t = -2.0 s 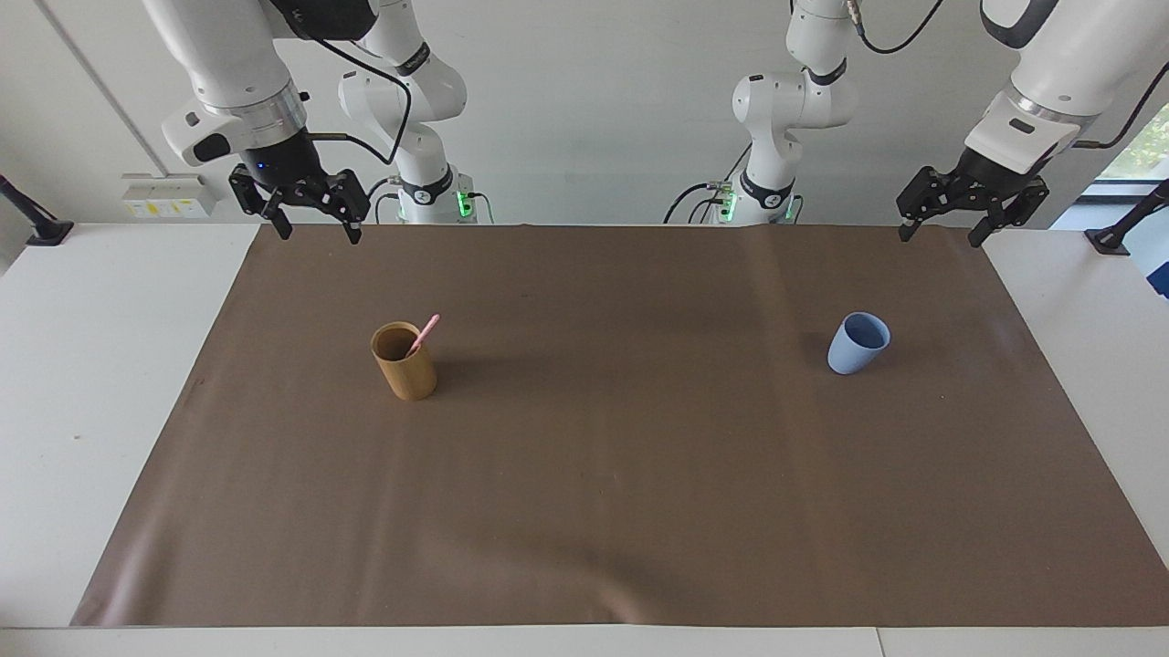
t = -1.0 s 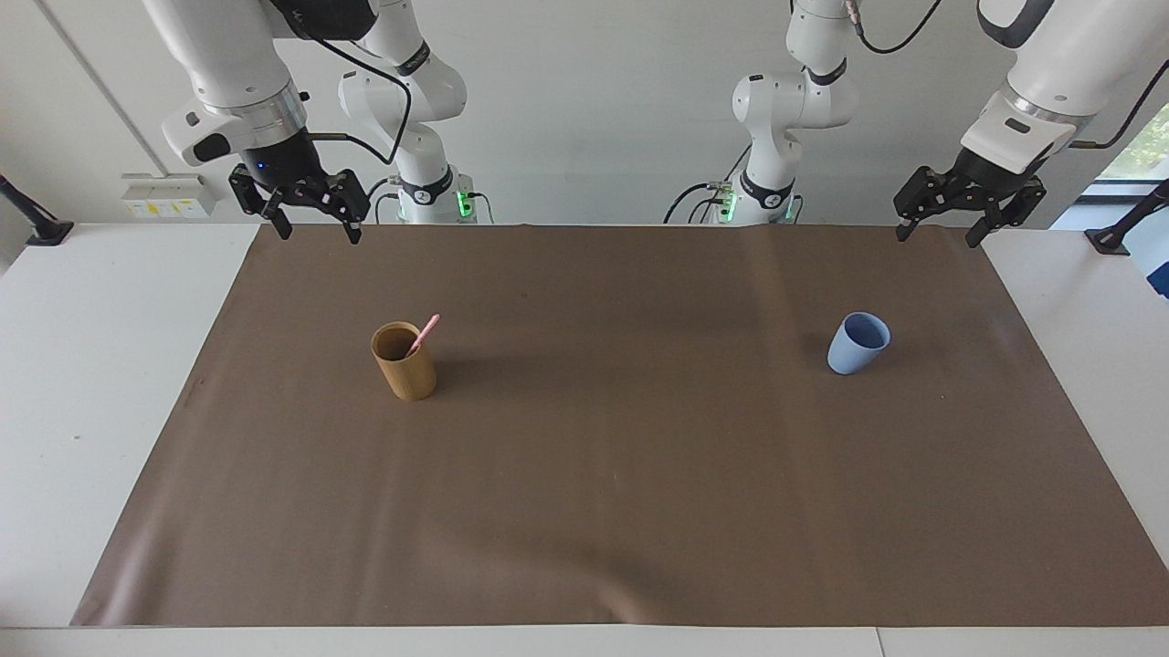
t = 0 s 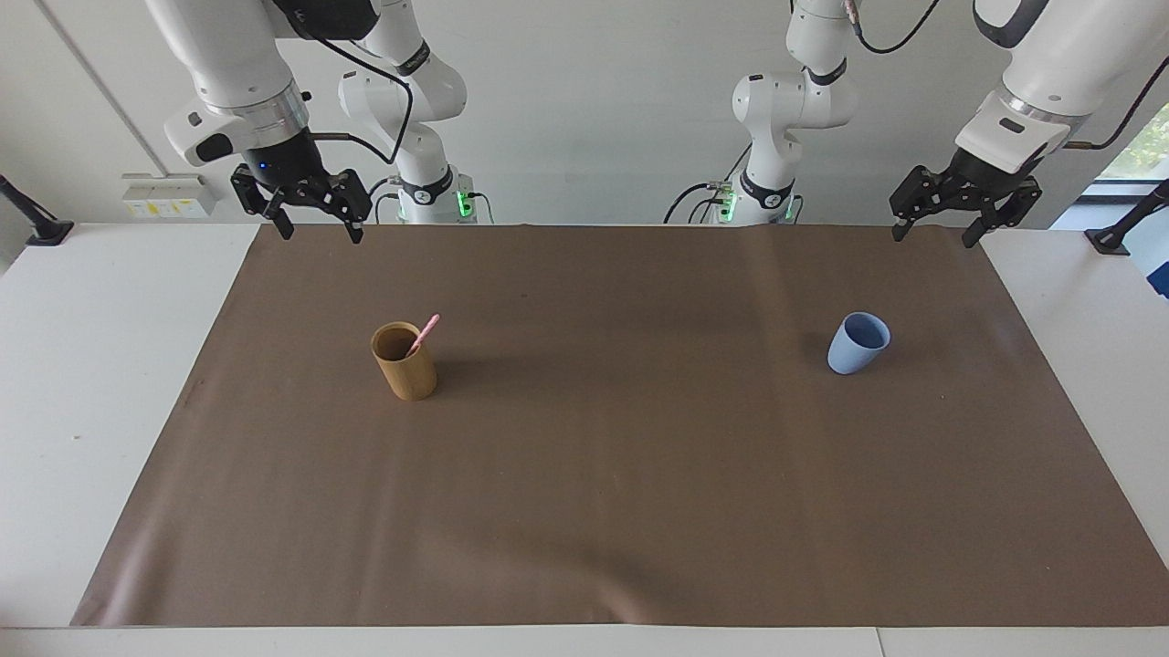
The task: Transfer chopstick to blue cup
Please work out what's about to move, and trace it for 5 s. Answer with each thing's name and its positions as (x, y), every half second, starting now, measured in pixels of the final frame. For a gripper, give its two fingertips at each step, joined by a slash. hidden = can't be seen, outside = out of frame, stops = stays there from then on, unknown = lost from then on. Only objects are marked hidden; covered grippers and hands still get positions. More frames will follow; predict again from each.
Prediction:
blue cup: (857, 343) (857, 343) (857, 343) (857, 343) (857, 343) (857, 343) (855, 345) (818, 346) (722, 350) (637, 330) (603, 333)
robot's left gripper: (902, 236)/(968, 241) (905, 260)/(969, 264) (901, 304)/(961, 307) (896, 325)/(951, 328) (880, 335)/(930, 337) (880, 341)/(900, 342) (885, 342)/(887, 342) (856, 342)/(858, 342) (751, 346)/(753, 347) (654, 323)/(656, 323) (619, 327)/(621, 327)
robot's right gripper: (291, 234)/(356, 238) (291, 228)/(356, 231) (306, 269)/(372, 250) (352, 321)/(402, 285) (361, 326)/(408, 288) (378, 343)/(419, 302) (396, 353)/(430, 313) (410, 348)/(429, 324) (421, 345)/(432, 331) (424, 342)/(429, 335) (421, 339)/(424, 335)

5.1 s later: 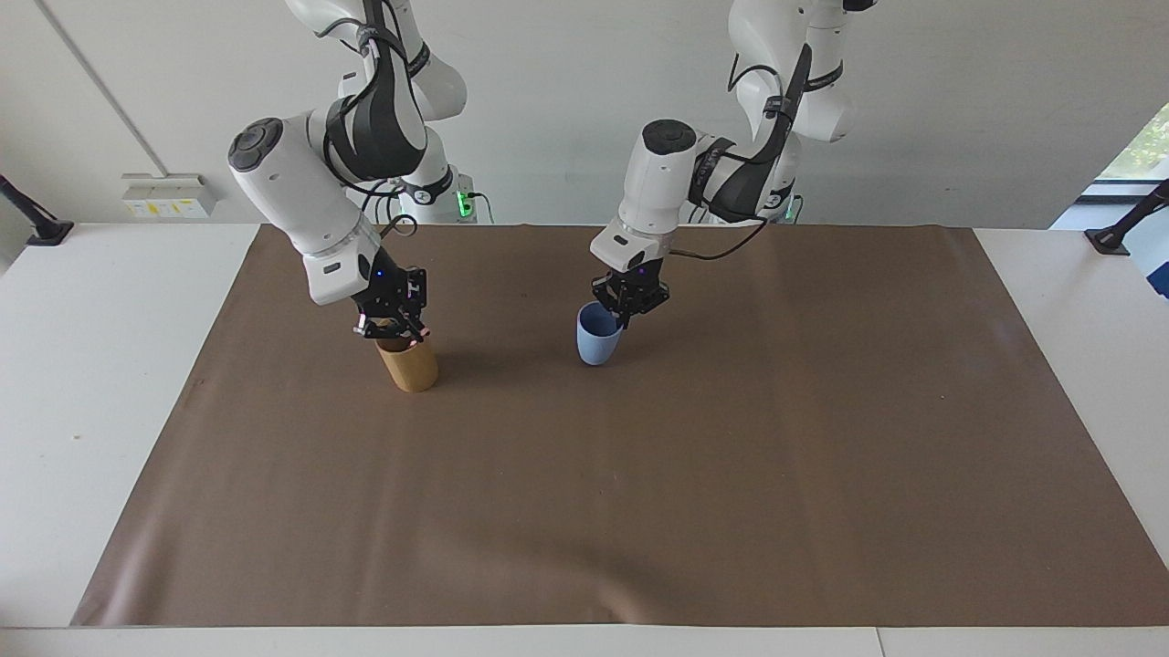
pink chopstick: (415, 341) (413, 313) (423, 273) (511, 261) (601, 297) (606, 315) (605, 322) (614, 334) stops
robot's left gripper: (620, 327)/(622, 327) (614, 325)/(630, 327) (629, 309)/(680, 313) (755, 287)/(812, 293) (857, 259)/(919, 268) (900, 231)/(969, 239) (907, 232)/(976, 239) (922, 232)/(990, 237) stops
robot's right gripper: (421, 339)/(424, 335) (421, 320)/(424, 317) (413, 267)/(418, 263) (521, 257)/(526, 254) (604, 300)/(609, 297) (604, 315)/(609, 313) (595, 321)/(606, 315) (571, 329)/(617, 303) (470, 304)/(533, 293) (367, 242)/(433, 244) (261, 195)/(321, 206)

